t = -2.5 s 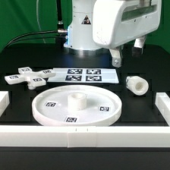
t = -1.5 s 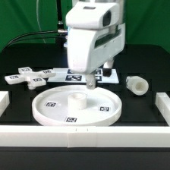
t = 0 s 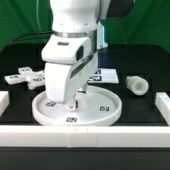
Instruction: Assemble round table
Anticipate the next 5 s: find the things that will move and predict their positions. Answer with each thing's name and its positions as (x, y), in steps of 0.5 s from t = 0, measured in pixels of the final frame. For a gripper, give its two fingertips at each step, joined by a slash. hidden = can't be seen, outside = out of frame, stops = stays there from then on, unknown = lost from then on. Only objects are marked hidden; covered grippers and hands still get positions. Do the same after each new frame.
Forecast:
white round tabletop: (77, 106) (78, 106) (86, 107) (100, 109) (114, 110) (117, 110) stops
gripper: (72, 110)/(81, 99) (73, 108)/(80, 100) (92, 111)/(97, 102) (110, 113)/(113, 104) (115, 114)/(117, 105) (110, 110)/(114, 97) (108, 83)/(120, 75) (111, 82)/(124, 74) (112, 81)/(137, 77) (114, 81)/(141, 78) (129, 79)/(156, 76)

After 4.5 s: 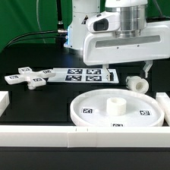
white cylindrical table leg: (137, 85) (137, 85) (137, 85) (137, 85) hidden hidden hidden hidden hidden (139, 65) (139, 61)
gripper: (114, 81)/(141, 78) (129, 79)/(156, 76) (128, 82)/(155, 81) (124, 82)/(150, 81) (125, 85)/(151, 84) (127, 89)/(148, 88) (130, 88)/(145, 87) (128, 72)/(144, 70) (130, 77)/(147, 74) (132, 73)/(150, 70) (131, 63)/(150, 60)

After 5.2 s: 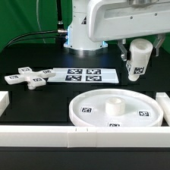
white cylindrical table leg: (138, 59) (132, 68) (126, 71) (120, 76) (120, 81) (119, 83) (118, 84) stops
gripper: (130, 60)/(150, 58) (122, 63)/(142, 61) (112, 68)/(132, 67) (111, 71)/(131, 70) (111, 75)/(130, 74) (111, 81)/(129, 79) (111, 82)/(129, 81) (103, 77)/(133, 75) (100, 71)/(129, 70) (103, 76)/(131, 73) (110, 75)/(138, 69)

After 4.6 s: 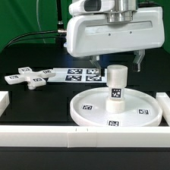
gripper: (104, 76)/(132, 72) (109, 77)/(136, 71) (105, 79)/(131, 72) (107, 79)/(124, 75) (107, 78)/(126, 76) (108, 77)/(126, 79) (110, 76)/(126, 80) (116, 76)/(121, 81) (117, 75)/(121, 83) (114, 76)/(132, 81) (106, 79)/(137, 79)

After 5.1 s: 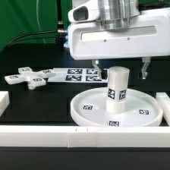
gripper: (107, 79)/(139, 79) (107, 81)/(138, 77) (116, 84)/(139, 75) (118, 85)/(131, 75) (122, 87)/(125, 77) (123, 88)/(117, 78) (121, 87)/(117, 80) (118, 87)/(119, 80) (112, 86)/(123, 80) (110, 85)/(125, 81) (107, 84)/(127, 83)

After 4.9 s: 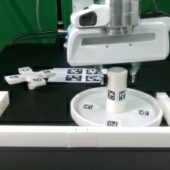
gripper: (107, 84)/(127, 82) (107, 83)/(126, 83) (109, 82)/(124, 84) (115, 80)/(124, 86) (114, 81)/(132, 87) (109, 83)/(136, 86) (107, 84)/(139, 82) (106, 86)/(135, 79) (109, 88)/(129, 78) (118, 90)/(126, 79) (121, 90)/(119, 79)

